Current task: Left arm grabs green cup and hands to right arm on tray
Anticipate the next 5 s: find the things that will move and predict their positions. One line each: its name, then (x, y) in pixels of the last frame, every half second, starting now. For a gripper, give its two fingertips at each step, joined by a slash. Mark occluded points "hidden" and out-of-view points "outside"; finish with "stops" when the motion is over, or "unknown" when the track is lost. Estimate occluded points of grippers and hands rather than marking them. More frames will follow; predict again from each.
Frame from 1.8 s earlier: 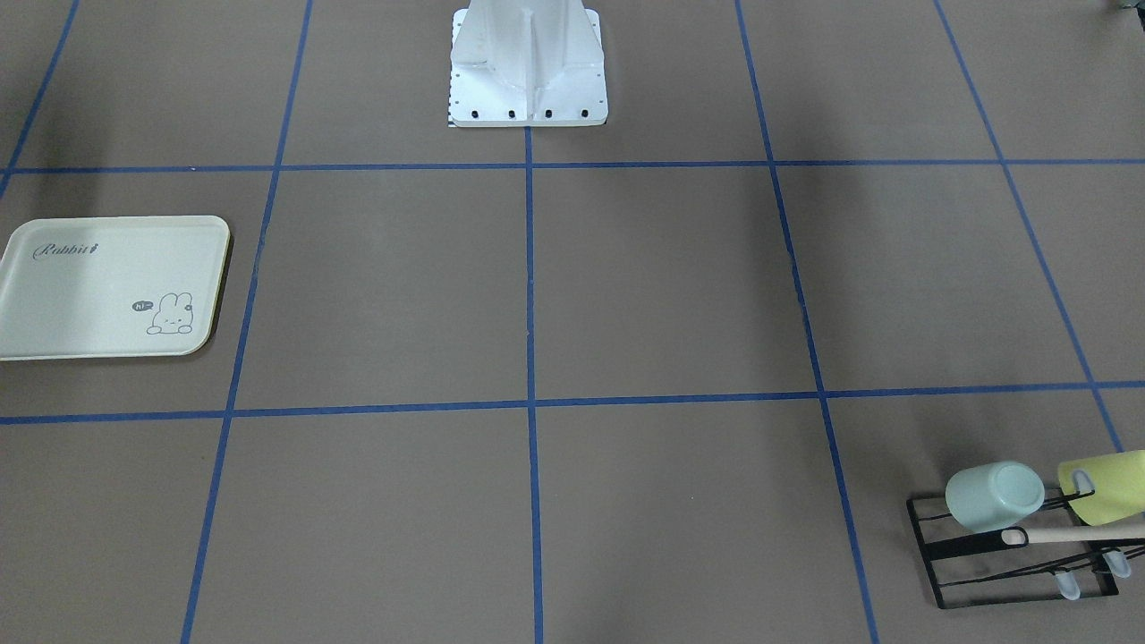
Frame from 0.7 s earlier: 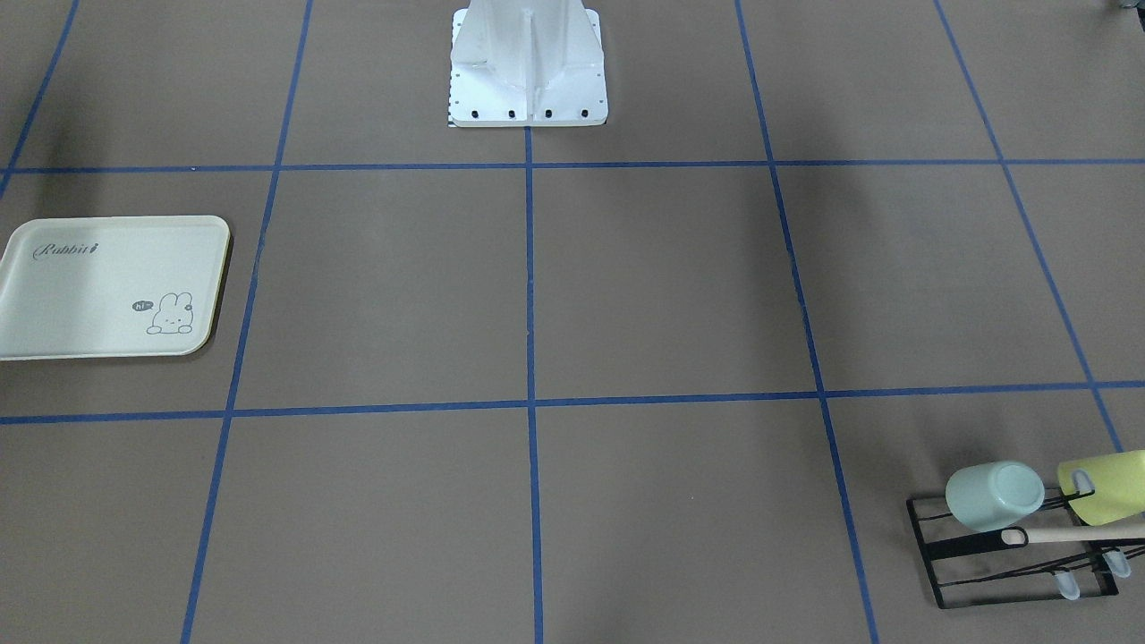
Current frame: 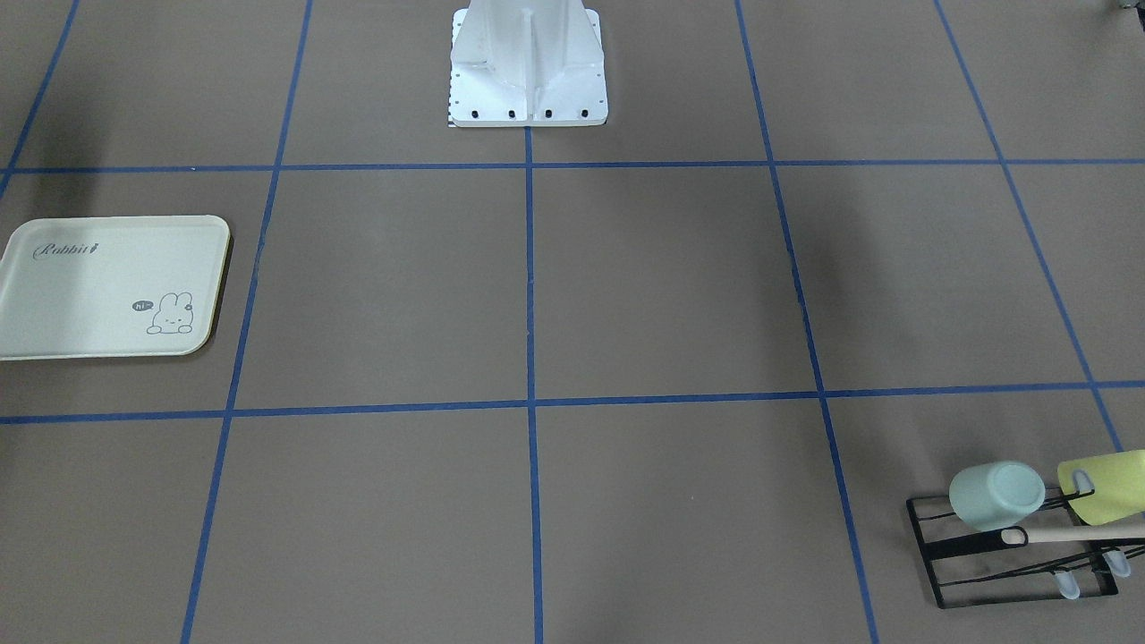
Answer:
pale green cup: (996, 495) (995, 495) (995, 495) (995, 495) (996, 495) (997, 495) (998, 495) (1002, 493) (1013, 477) (1036, 440) (1028, 390)
right gripper: outside outside (1030, 454)/(1121, 476) (975, 473)/(1067, 496) (976, 481)/(1058, 501) (976, 488)/(1049, 507) (977, 495)/(1041, 512) (981, 494)/(1049, 510) (992, 477)/(1065, 496) (1017, 434)/(1092, 459) (1012, 380)/(1087, 409)

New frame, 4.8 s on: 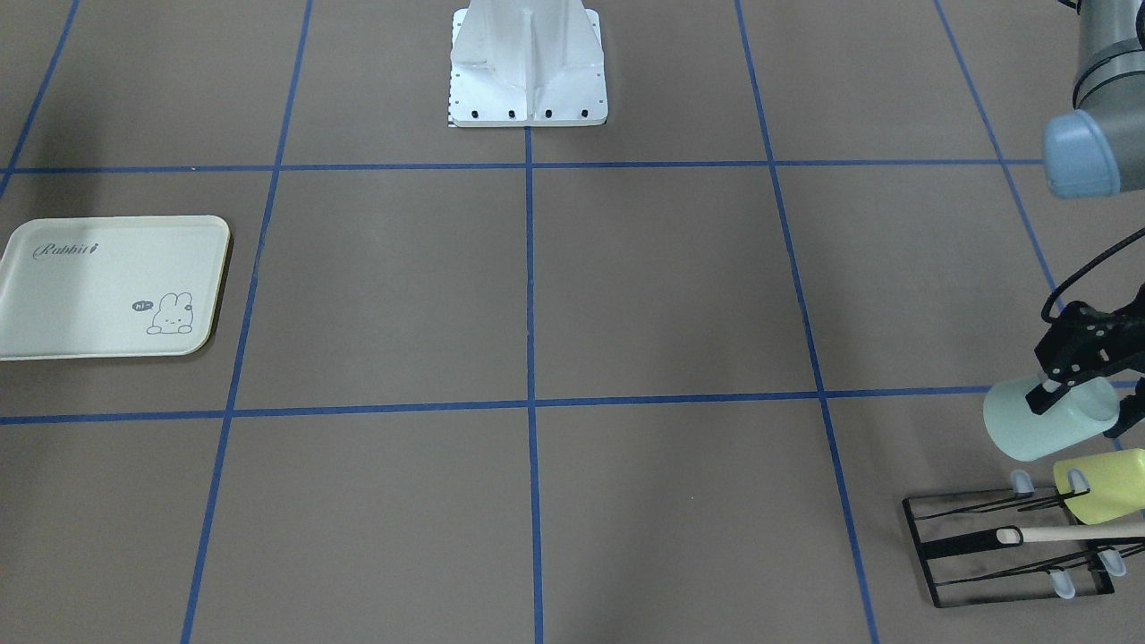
pale green cup: (1050, 415) (988, 344) (926, 273) (848, 228) (765, 193) (686, 141) (611, 83) (584, 61) (558, 38) (532, 16) (525, 12)
left gripper: outside outside outside outside (136, 252)/(77, 297) (227, 165)/(191, 237) (347, 51)/(340, 158) (390, 35)/(383, 118) (433, 18)/(426, 79) (476, 1)/(469, 39) (482, 0)/(476, 32)
right gripper: (1032, 406)/(1109, 435) (976, 333)/(1045, 362) (919, 259)/(980, 290) (844, 215)/(899, 247) (763, 181)/(813, 216) (689, 125)/(734, 168) (618, 64)/(661, 117) (598, 43)/(633, 97) (578, 22)/(605, 77) (558, 2)/(577, 57) (552, 0)/(570, 53)

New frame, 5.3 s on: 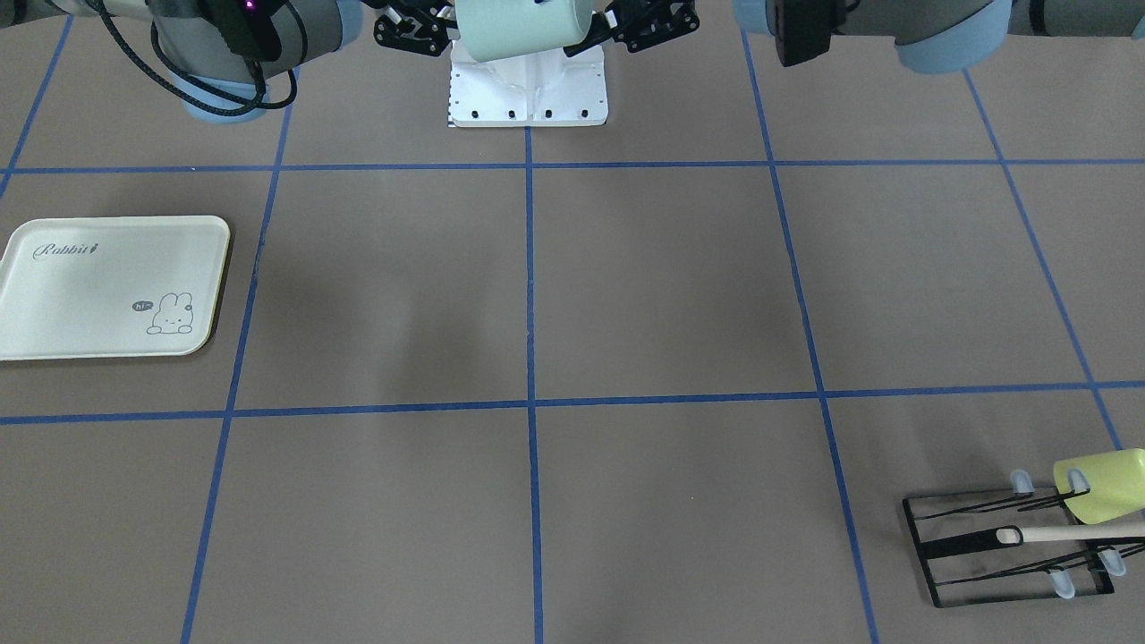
pale green cup: (522, 11) (521, 6) (519, 2) (520, 4) (508, 23) (469, 82) (426, 141) (287, 228) (148, 315) (113, 320) (109, 300)
left gripper: (483, 0)/(478, 30) (484, 0)/(479, 23) (485, 0)/(481, 16) (486, 0)/(480, 10) (479, 13)/(471, 20) (453, 57)/(444, 67) (422, 102)/(413, 117) (296, 202)/(281, 214) (170, 301)/(149, 312) (141, 312)/(120, 321) (140, 296)/(122, 303)
right gripper: (549, 0)/(567, 52) (547, 0)/(564, 46) (546, 0)/(562, 39) (547, 0)/(566, 39) (546, 1)/(571, 46) (540, 4)/(577, 66) (537, 11)/(585, 89) (583, 101)/(641, 164) (630, 192)/(696, 239) outside outside

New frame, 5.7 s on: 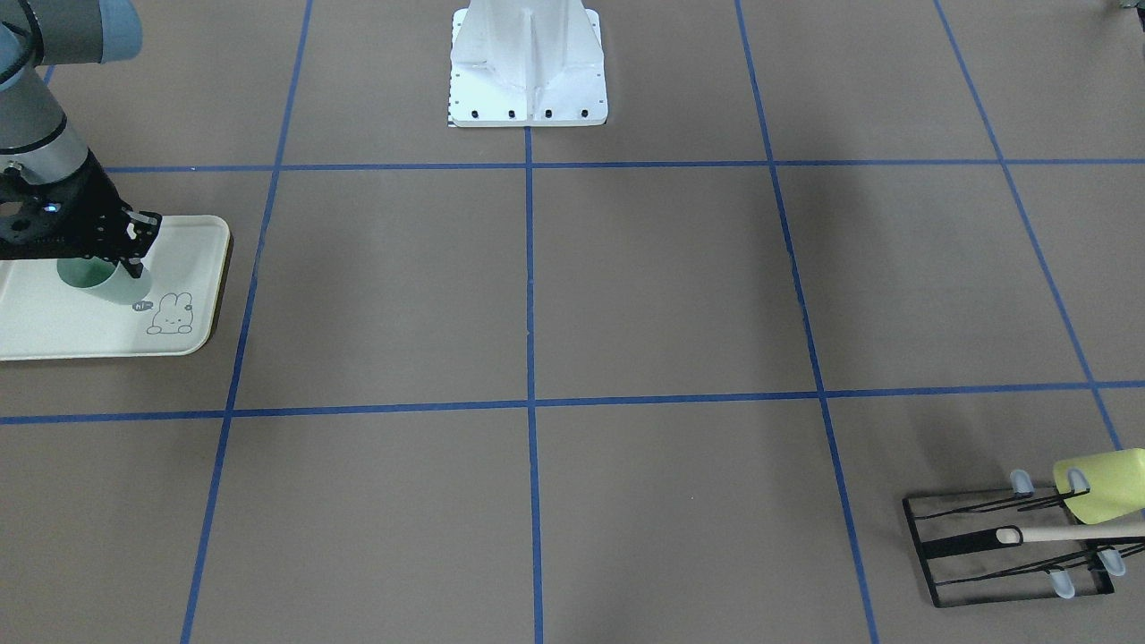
pale green cup: (104, 274) (126, 278) (148, 283) stops
left gripper: (140, 276)/(125, 279) (149, 279)/(99, 283) (159, 283)/(73, 286) outside outside outside outside outside outside outside outside

